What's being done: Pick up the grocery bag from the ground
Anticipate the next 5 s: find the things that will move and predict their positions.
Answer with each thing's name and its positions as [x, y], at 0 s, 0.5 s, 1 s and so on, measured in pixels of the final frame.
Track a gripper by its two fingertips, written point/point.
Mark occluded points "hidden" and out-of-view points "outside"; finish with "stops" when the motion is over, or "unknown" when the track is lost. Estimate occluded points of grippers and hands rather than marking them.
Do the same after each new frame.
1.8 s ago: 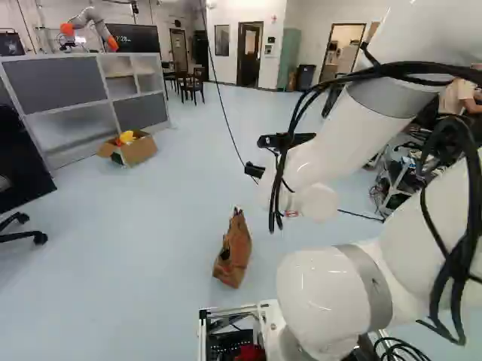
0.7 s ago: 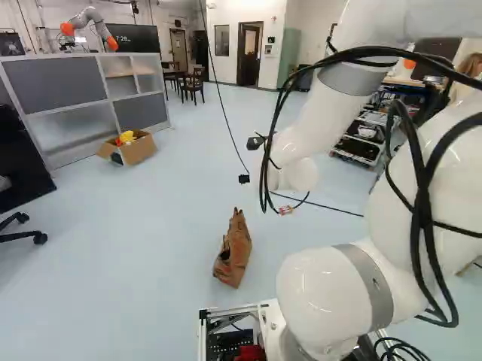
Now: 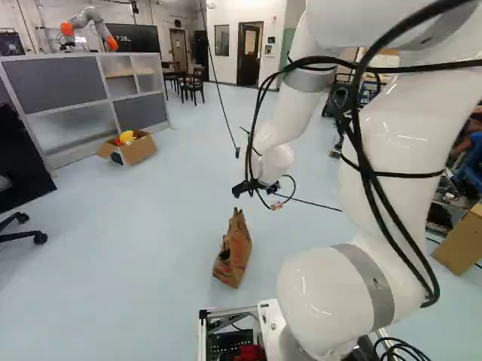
robot's right gripper: [237, 197]/[265, 193] [234, 209]/[261, 204] [229, 215]/[256, 210] [223, 217]/[250, 215] [219, 218]/[245, 219] [216, 219]/[241, 221] [216, 221]/[241, 223] [216, 224]/[240, 226] [217, 229]/[240, 231] [217, 233]/[240, 235] [217, 237]/[239, 239]

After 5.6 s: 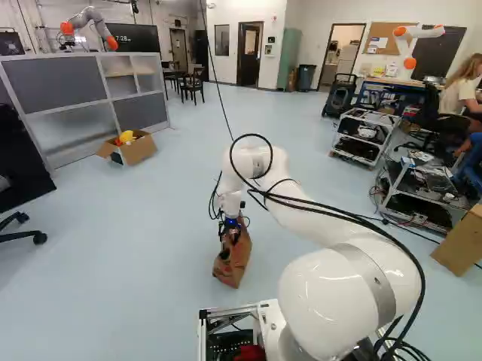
brown paper grocery bag: [233, 251] [232, 250] [231, 248] [230, 246] [231, 243] [233, 241] [235, 240] [238, 238] [241, 236] [244, 234] [247, 233]
robot's right gripper: [221, 243]/[235, 244] [228, 244]/[228, 244] [228, 240]/[228, 240] [228, 235]/[228, 235] [229, 231]/[229, 231] [231, 229]/[232, 229] [234, 227]/[234, 227] [236, 224]/[237, 224] [239, 221]/[240, 221] [242, 219]/[243, 219] [246, 218]/[247, 218]

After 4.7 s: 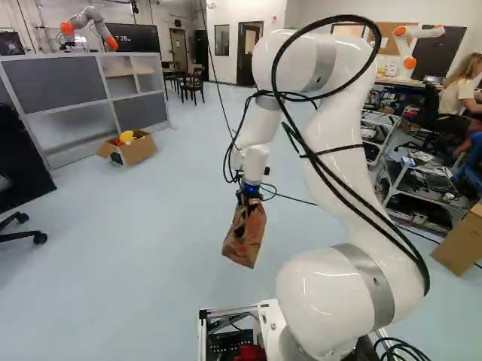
brown paper grocery bag: [245, 234] [249, 232] [253, 229] [259, 225] [265, 221] [272, 217] [277, 214] [277, 213] [277, 209] [277, 203] [274, 192]
robot's right gripper: [243, 218]/[244, 219] [248, 217]/[248, 217] [252, 213]/[253, 213] [257, 209]/[258, 209] [264, 206]/[265, 206] [272, 202]/[273, 203] [276, 200]/[277, 201] [276, 200]/[277, 200] [277, 197]/[278, 197] [277, 192]/[278, 192] [276, 183]/[277, 183]

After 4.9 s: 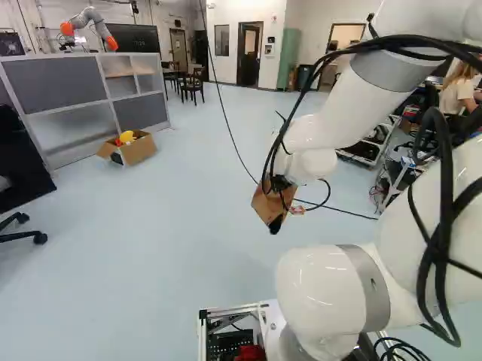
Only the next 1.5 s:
brown paper grocery bag: [275, 195] [270, 181] [264, 172] [259, 163]
robot's right gripper: [276, 185]/[277, 185] [272, 176]/[273, 176] [268, 169]/[269, 169] [264, 164]/[265, 164]

